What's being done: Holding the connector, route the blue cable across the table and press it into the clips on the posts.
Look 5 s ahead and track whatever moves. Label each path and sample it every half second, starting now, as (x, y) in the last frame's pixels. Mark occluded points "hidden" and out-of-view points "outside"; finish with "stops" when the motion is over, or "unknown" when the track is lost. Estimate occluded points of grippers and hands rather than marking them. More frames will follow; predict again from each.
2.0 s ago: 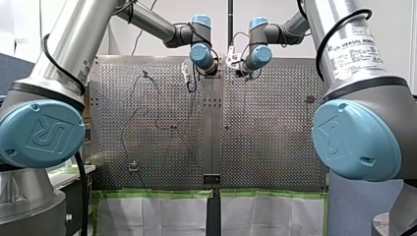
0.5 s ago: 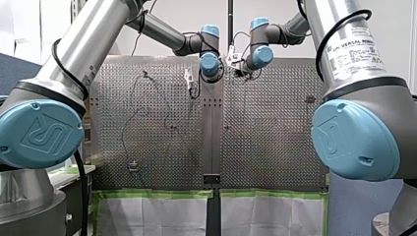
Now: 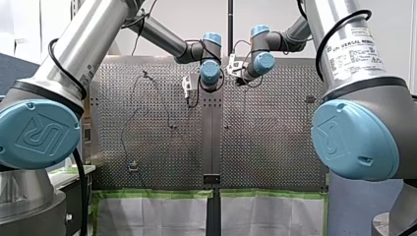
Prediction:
blue cable with connector: (164, 116) (166, 117) (168, 117) (170, 118) (171, 119) (171, 119) (172, 119) (173, 119) (174, 118) stops
robot's left gripper: (211, 86) (214, 98) (215, 125) (219, 122) (219, 127) (218, 129) (214, 130) (217, 130) (216, 124) (223, 127) (237, 120)
robot's right gripper: (238, 81) (241, 96) (246, 114) (248, 124) (249, 125) (250, 126) (255, 122) (257, 124) (260, 124) (263, 124) (267, 123)

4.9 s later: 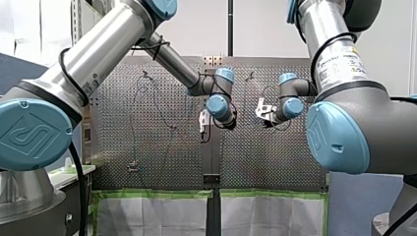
blue cable with connector: (176, 117) (178, 116) (178, 116) (178, 116) (179, 116) (179, 116) (179, 115) (179, 115) (180, 114) (181, 113) (184, 110)
robot's left gripper: (233, 122) (245, 123) (246, 122) (244, 125) (243, 124) (243, 124) (243, 122) (244, 109) (244, 109) (242, 102) (242, 89)
robot's right gripper: (266, 123) (270, 117) (271, 117) (271, 117) (270, 117) (268, 116) (267, 114) (267, 103) (268, 102) (266, 93) (267, 79)

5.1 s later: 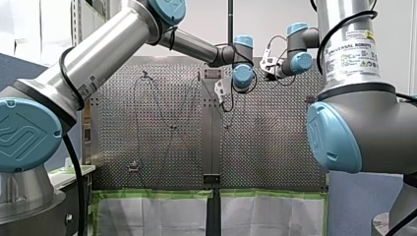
robot's left gripper: (242, 86) (242, 81) (240, 78) (235, 82) (238, 83) (240, 85) (246, 81) (245, 72) (234, 58) (225, 43) (224, 46)
robot's right gripper: (268, 76) (268, 69) (269, 68) (272, 69) (274, 70) stops

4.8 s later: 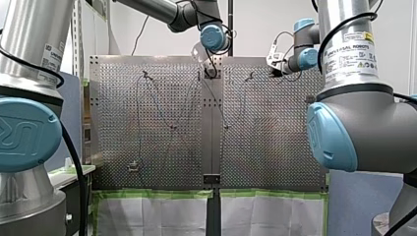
robot's left gripper: (223, 41) (224, 53) (223, 69) (222, 105) (211, 128) (190, 144) (165, 159) (160, 163) stops

